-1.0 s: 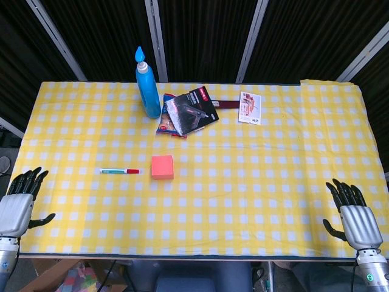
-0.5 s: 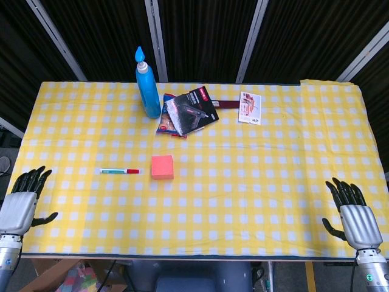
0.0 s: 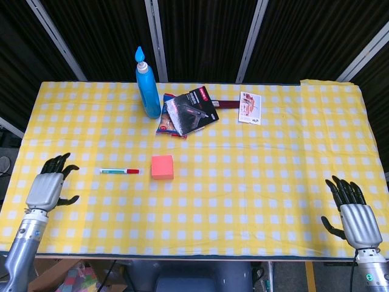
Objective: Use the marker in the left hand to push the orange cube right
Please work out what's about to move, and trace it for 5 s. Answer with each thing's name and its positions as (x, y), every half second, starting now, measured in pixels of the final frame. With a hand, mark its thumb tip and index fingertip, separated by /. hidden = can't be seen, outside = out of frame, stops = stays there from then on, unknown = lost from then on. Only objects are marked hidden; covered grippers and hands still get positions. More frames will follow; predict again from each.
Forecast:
marker with red cap: (120, 172) (120, 172) (120, 172) (120, 172) (121, 169) (139, 170) (153, 171) (150, 169) (170, 168) (181, 170) (184, 170)
orange cube: (162, 167) (162, 167) (162, 167) (162, 167) (162, 167) (172, 167) (182, 167) (182, 167) (199, 169) (212, 172) (216, 173)
left robot hand: (78, 196)/(78, 169) (105, 176)/(105, 164) (112, 175)/(112, 164) (113, 174)/(114, 167) (114, 173)/(114, 166) (133, 174)/(134, 167) (146, 174)/(147, 167) (143, 172)/(144, 165) (163, 171)/(164, 165) (175, 173)/(176, 166) (177, 173)/(179, 167)

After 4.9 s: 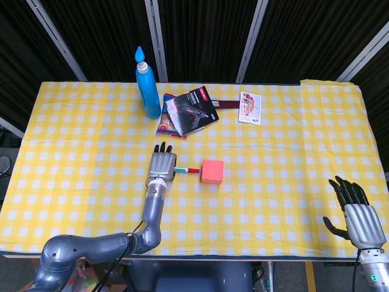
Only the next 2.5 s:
marker with red cap: (180, 170) (199, 173) (215, 177) (202, 172) (155, 163) (112, 171)
orange cube: (212, 172) (229, 176) (244, 182) stops
left robot hand: (174, 173)/(175, 167) (192, 175)/(194, 169) (207, 179)/(209, 173) (194, 174)/(196, 167) (148, 166)/(148, 160) (105, 174)/(105, 167)

